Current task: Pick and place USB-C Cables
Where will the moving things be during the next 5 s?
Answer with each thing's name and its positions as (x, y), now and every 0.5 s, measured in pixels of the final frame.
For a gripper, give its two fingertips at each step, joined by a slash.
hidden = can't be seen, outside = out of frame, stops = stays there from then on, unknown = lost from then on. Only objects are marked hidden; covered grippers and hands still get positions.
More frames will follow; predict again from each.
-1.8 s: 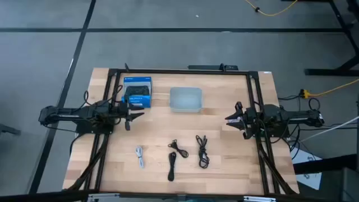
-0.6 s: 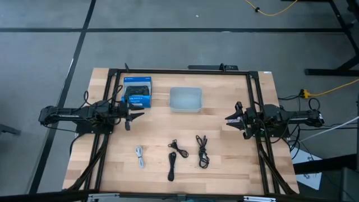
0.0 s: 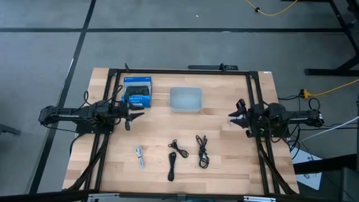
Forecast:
white coiled cable: (140, 157) (140, 157) (140, 157) (140, 157) (140, 157) (140, 157) (140, 157) hidden hidden (140, 157) (163, 130)
robot's left gripper: (144, 109)/(144, 113) (144, 109)/(144, 113) (138, 99)/(137, 102) (146, 104)/(145, 108) (158, 123)/(157, 127) (148, 141)/(151, 142) (138, 156)/(142, 157) (138, 160)/(142, 161) (137, 158)/(141, 158) (140, 157)/(143, 158) (165, 129)/(166, 129)
robot's right gripper: (231, 120)/(229, 115) (233, 113)/(231, 109) (232, 113)/(231, 109) (231, 114)/(230, 109) (228, 116)/(227, 112) (225, 119)/(225, 115) stops

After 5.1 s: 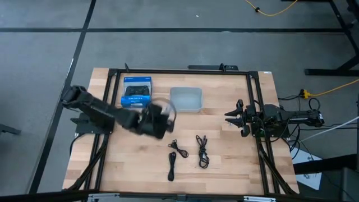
white coiled cable: (169, 123) (191, 74) (191, 95) (191, 101) stops
robot's left gripper: (169, 114)/(169, 114) (192, 77)/(193, 78) (189, 97)/(189, 98) (189, 96)/(190, 100) (180, 96)/(180, 101) (159, 109)/(159, 114) (162, 118)/(163, 122) (163, 126)/(163, 130) (176, 127)/(175, 131) stops
robot's right gripper: (225, 119)/(225, 115) (225, 119)/(224, 115) (225, 119)/(225, 115) (225, 119)/(224, 115) (233, 109)/(233, 105) (254, 95)/(255, 90) (228, 85)/(231, 81) (238, 86)/(241, 82) (242, 96)/(243, 91) (241, 112)/(241, 108) (240, 113)/(240, 109)

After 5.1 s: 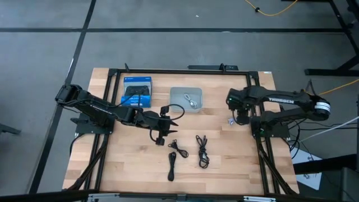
lavender coiled cable: (236, 120) (236, 120) (236, 120) hidden (223, 120) hidden hidden hidden hidden (192, 98) (192, 98)
robot's right gripper: (240, 113)/(240, 109) (241, 119)/(241, 115) (242, 123)/(241, 119) (230, 126)/(230, 122) (224, 123)/(224, 123) (220, 111)/(220, 111) (189, 93)/(189, 93) (189, 100)/(189, 98) (193, 101)/(194, 96) (213, 120)/(214, 115) (218, 135)/(219, 130)

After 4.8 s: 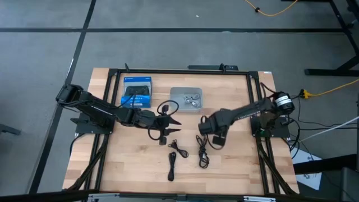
large black looped cable: (203, 152) (203, 152) (203, 152) (203, 152) (203, 150) (203, 151) (203, 150) (203, 149) (206, 146) (213, 139) hidden
robot's left gripper: (181, 125)/(181, 129) (182, 124)/(182, 129) (176, 120)/(177, 125) stops
robot's right gripper: (222, 131)/(223, 126) (208, 139)/(208, 134) (198, 143)/(199, 138) (201, 139)/(202, 134) (198, 138)/(199, 133) (198, 138)/(200, 134) (197, 138)/(198, 133) (195, 137)/(197, 133) (195, 138)/(197, 134) (200, 128)/(200, 128) (201, 98)/(201, 98)

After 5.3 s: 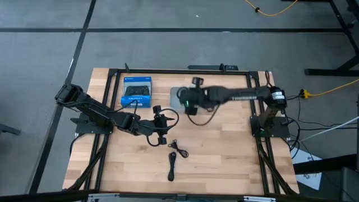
large black looped cable: (201, 103) (191, 99) (188, 99) (185, 102) stops
narrow black bundled cable: (172, 167) (172, 167) (172, 167) (172, 167) (172, 167) (172, 167) (174, 165) (177, 159) (180, 149) (180, 149) (183, 147)
small black coiled cable: (178, 149) (178, 149) (178, 149) (178, 149) (178, 149) (178, 149) (178, 149) (178, 141) (177, 126) stops
robot's left gripper: (175, 120)/(176, 124) (175, 120)/(175, 124) (175, 120)/(175, 124) (174, 120)/(175, 125) (175, 130)/(175, 135) (164, 160)/(164, 162) (168, 165)/(168, 165) (182, 142)/(182, 142) (182, 142)/(182, 142) (179, 152)/(179, 152) (187, 144)/(187, 144)
robot's right gripper: (188, 93)/(188, 93) (179, 93)/(179, 93) (177, 93)/(177, 91) (182, 94)/(183, 90) (207, 123)/(208, 120) (210, 129)/(211, 125) (210, 127)/(211, 124) stops

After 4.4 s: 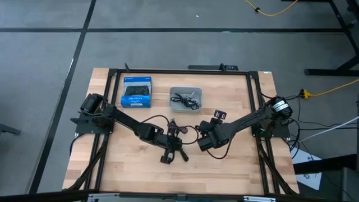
narrow black bundled cable: (180, 149) (183, 147) (186, 145) (188, 143) (189, 140) (193, 135) stops
robot's left gripper: (180, 149)/(180, 150) (185, 145)/(185, 145) (188, 148)/(188, 148) (189, 149)/(189, 149) (193, 138)/(193, 138) (188, 129)/(188, 129) (167, 129)/(167, 129) (175, 141)/(175, 141) (162, 134)/(162, 134) (147, 120)/(147, 120) (142, 116)/(142, 116)
robot's right gripper: (211, 125)/(212, 122) (211, 125)/(213, 121) (211, 125)/(213, 121) (212, 125)/(213, 121) (212, 125)/(213, 121) (212, 124)/(213, 121) (205, 124)/(207, 121) (200, 117)/(201, 114) (213, 113)/(215, 110) (200, 116)/(202, 113) (195, 129)/(195, 126)

